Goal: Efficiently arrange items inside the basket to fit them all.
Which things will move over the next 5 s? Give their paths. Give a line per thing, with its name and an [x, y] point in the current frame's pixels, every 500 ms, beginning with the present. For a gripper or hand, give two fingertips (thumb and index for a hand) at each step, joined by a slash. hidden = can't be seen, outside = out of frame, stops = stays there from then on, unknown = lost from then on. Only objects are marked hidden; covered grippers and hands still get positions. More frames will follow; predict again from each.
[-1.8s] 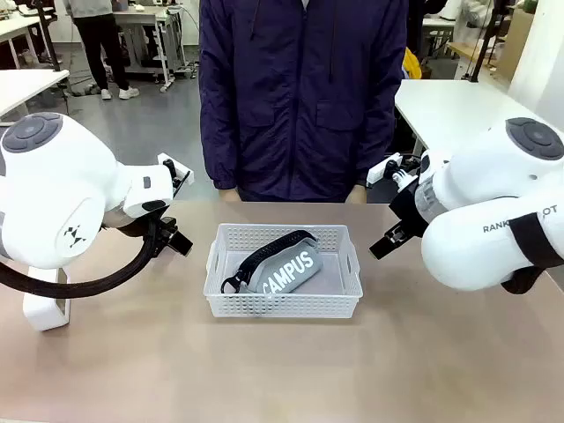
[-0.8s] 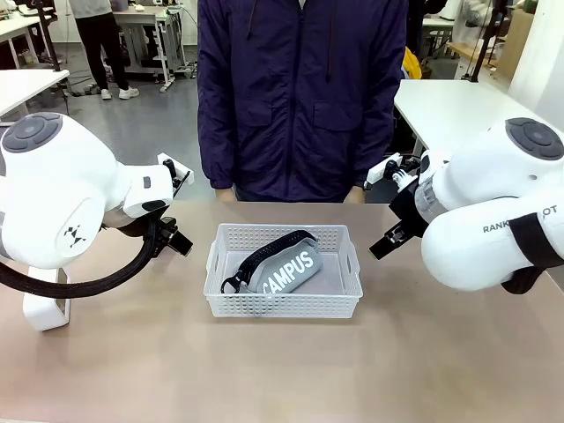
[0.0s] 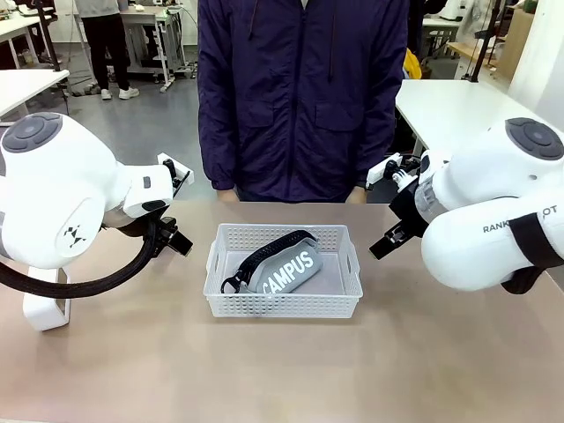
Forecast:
grey CAMPUS pencil case: [278, 264] [278, 264] [278, 264] [278, 264] [277, 264] [291, 262] [323, 260] stops
hand on the left: [241, 214]/[234, 227] [241, 214]/[234, 227] [243, 213]/[235, 226] [256, 223]/[236, 245] [266, 237]/[235, 264] [288, 251]/[265, 273] [335, 243]/[329, 272] [325, 246]/[319, 271] [258, 188]/[255, 195] [222, 217]/[215, 230] [210, 219]/[203, 232]
hand on the right: [344, 213]/[351, 226] [344, 213]/[351, 226] [338, 211]/[345, 225] [311, 213]/[320, 231] [289, 218]/[296, 240] [297, 227]/[301, 248] [314, 222]/[329, 241] [320, 220]/[335, 241] [331, 184]/[336, 191] [329, 211]/[336, 225] [323, 213]/[330, 226]
robot's left gripper: [187, 252]/[156, 232] [187, 256]/[156, 238] [169, 220]/[135, 217] [40, 116]/[22, 138] outside outside outside outside outside outside [21, 226]/outside
robot's right gripper: [403, 232]/[373, 253] [408, 242]/[378, 261] [423, 240]/[397, 254] [542, 166]/[533, 154] outside outside outside stops

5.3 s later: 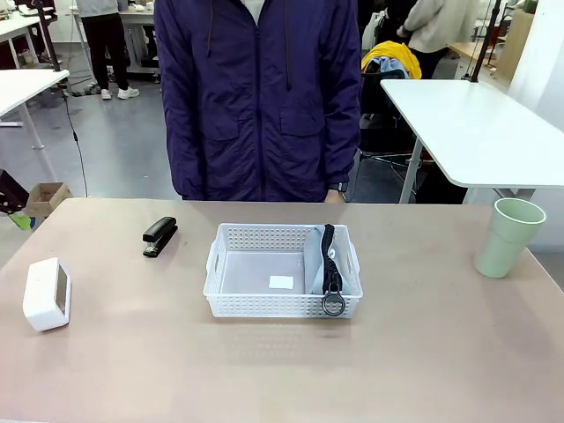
hand on the left: [208, 219]/[201, 232] [210, 219]/[203, 232] [220, 217]/[213, 230] [240, 215]/[233, 229] [266, 213]/[259, 226] [256, 213]/[249, 226] [253, 214]/[246, 227] stops
hand on the right: [323, 216]/[330, 229] [320, 214]/[327, 227] [331, 215]/[338, 228] [347, 215]/[354, 228] [368, 215]/[375, 228] [357, 215]/[364, 228] [354, 215]/[361, 228] stops
robot's left gripper: [24, 226]/outside [53, 253]/outside [49, 259]/outside [58, 275]/[5, 281] [62, 268]/[7, 288] [60, 264]/[5, 288] [64, 275]/[8, 295] [73, 296]/[20, 314] [79, 293]/[28, 311] [61, 305]/[50, 309] [68, 301]/[40, 310]

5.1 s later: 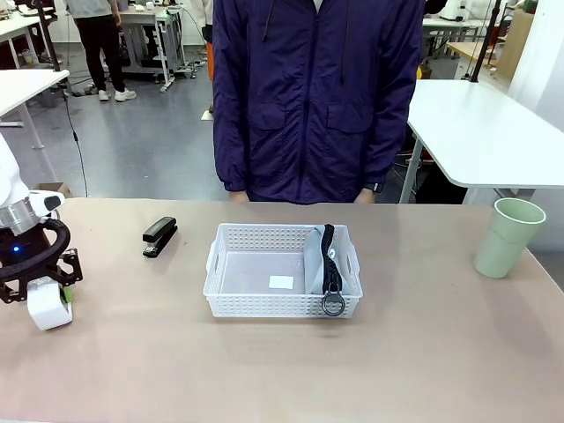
white digital clock: [48, 293] [28, 252] [16, 223] [19, 215] [21, 207] [115, 188] [223, 214] [250, 239] [255, 256] [256, 262] [256, 265]
robot's left gripper: [68, 301]/[40, 310] [57, 272]/[26, 281] [21, 218]/[4, 225] [36, 220]/[2, 233] [42, 213]/[11, 220] [138, 192]/[121, 183] [220, 229]/[216, 215] [250, 260]/[250, 245] [252, 269]/[252, 254] [256, 277]/[253, 263] [252, 280]/[250, 263]

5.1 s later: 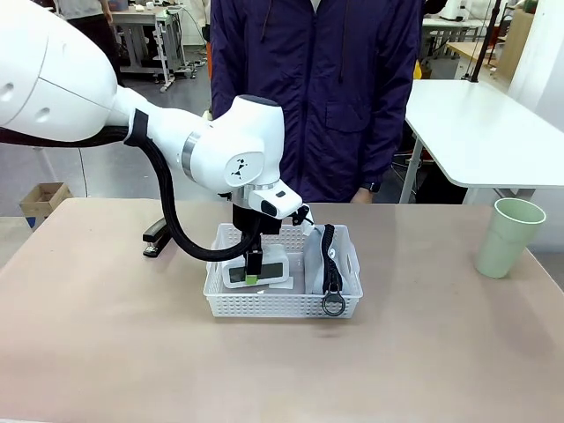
white digital clock: [256, 266] [256, 266] [256, 266] [256, 266] [256, 267] [274, 267] [292, 268] [299, 268] stops
hand on the left: [249, 214]/[242, 227] [248, 214]/[241, 227] [248, 214]/[241, 227] [262, 188]/[261, 196] [256, 228]/[234, 255] [254, 208]/[245, 226] [253, 187]/[257, 197] [239, 193]/[242, 202] [217, 217]/[210, 230] stops
hand on the right: [350, 214]/[357, 227] [350, 214]/[357, 227] [349, 214]/[356, 227] [324, 170]/[323, 182] [264, 219]/[263, 245] [275, 203]/[272, 224] [285, 187]/[281, 204] [300, 192]/[300, 207] [319, 211]/[326, 225] [325, 213]/[332, 226] [325, 214]/[332, 227]
robot's left gripper: [251, 281]/[250, 262] [254, 273]/[252, 246] [237, 201]/[236, 176] [64, 165]/[73, 157] outside outside outside outside outside [87, 129]/[81, 159] [153, 185]/[125, 192]

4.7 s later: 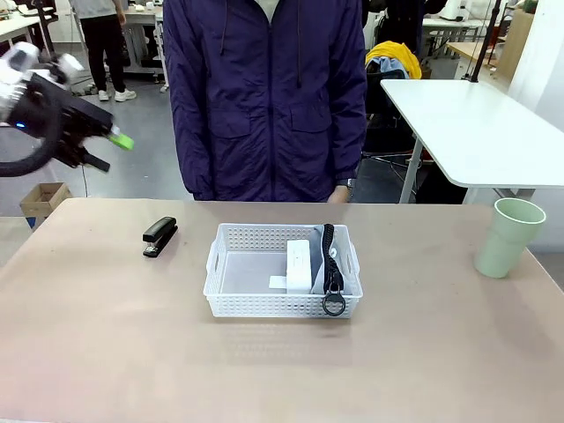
black stapler: [159, 237] [159, 237] [159, 237] [159, 237] [159, 237] [159, 237] [159, 237] [159, 237] [159, 237] [159, 236] [138, 246]
hand on the left: [218, 219]/[211, 233] [218, 218]/[211, 231] [233, 218]/[226, 231] [240, 217]/[233, 230] [244, 215]/[237, 229] stops
hand on the right: [326, 213]/[333, 226] [324, 214]/[331, 227] [338, 214]/[345, 227] [343, 214]/[350, 228] stops
robot's left gripper: [130, 146]/[110, 167] [158, 190]/[128, 193] [157, 200]/[128, 202] [166, 224]/[134, 221] [170, 235]/[138, 230] [172, 234]/[141, 228] [174, 237]/[144, 229] [174, 245]/[144, 237] [162, 243]/[159, 242] [165, 239]/[160, 238] [168, 233]/[156, 231]

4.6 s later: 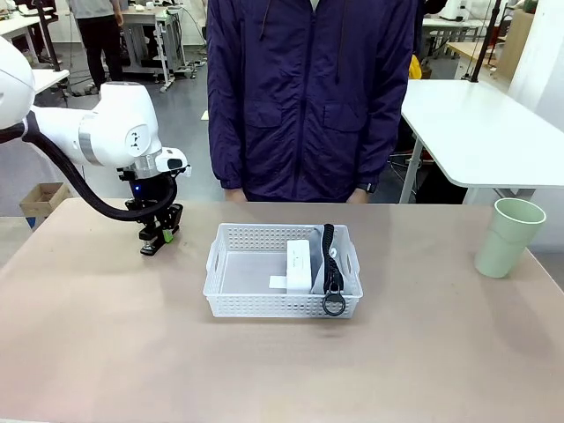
black stapler: [159, 235] [133, 249] [106, 262] [98, 268] [102, 268] [187, 237] [222, 241] [239, 256] [256, 271] [259, 274] [259, 276]
robot's left gripper: [169, 240]/[157, 237] [165, 226]/[153, 224] [127, 232]/[115, 231] [112, 271]/[102, 267] [116, 274]/[105, 270] [200, 236]/[187, 228] [266, 242]/[255, 235] [270, 273]/[259, 266] [265, 281]/[255, 273] [274, 284]/[248, 266] [273, 283]/[247, 265]

